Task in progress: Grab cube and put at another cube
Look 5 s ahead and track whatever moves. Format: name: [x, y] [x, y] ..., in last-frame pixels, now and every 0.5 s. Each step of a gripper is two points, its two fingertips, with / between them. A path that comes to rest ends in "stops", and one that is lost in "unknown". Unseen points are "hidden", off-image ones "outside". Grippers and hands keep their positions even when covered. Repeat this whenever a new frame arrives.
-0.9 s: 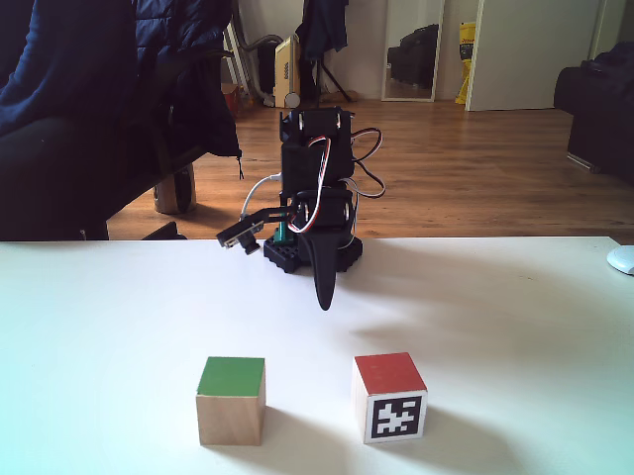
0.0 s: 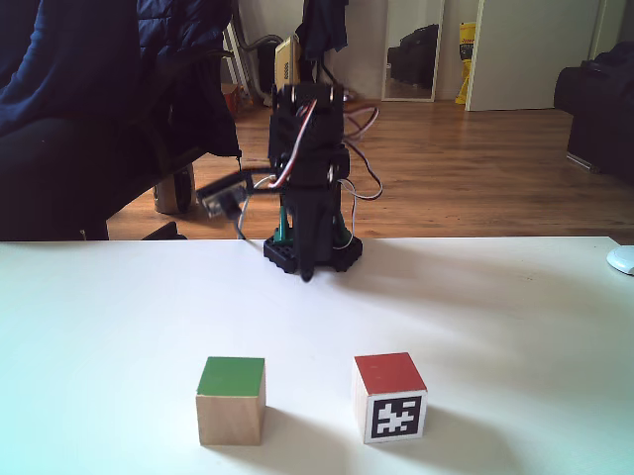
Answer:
green-topped wooden cube: [232, 401] [232, 401] [232, 401] [232, 401] [232, 401] [232, 401] [225, 395] [242, 357] [340, 296] [391, 298] [402, 330]
gripper: [310, 282]/[308, 278] [297, 260]/[286, 262] [263, 283]/[237, 318] [238, 338]/[207, 392] [237, 380]/[204, 444] [248, 386]/[219, 447] [249, 385]/[227, 428] [256, 350]/[232, 387] [364, 265]/[362, 287] [395, 298]/[396, 327] [413, 313]/[416, 345]

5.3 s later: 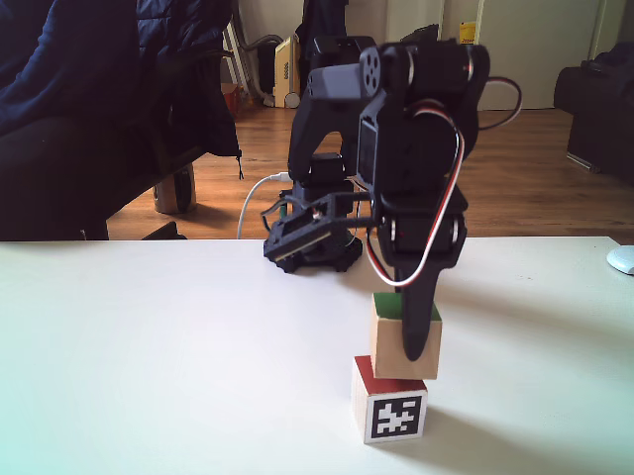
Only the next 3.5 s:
green-topped wooden cube: [405, 335] [399, 340] [392, 345] stops
gripper: [410, 321]/[412, 354] [401, 327]/[400, 361] [398, 331]/[397, 368] [406, 329]/[405, 382] [421, 217]/[429, 234] [335, 187]/[331, 157] [306, 284]/[303, 280] [312, 302]/[312, 302]

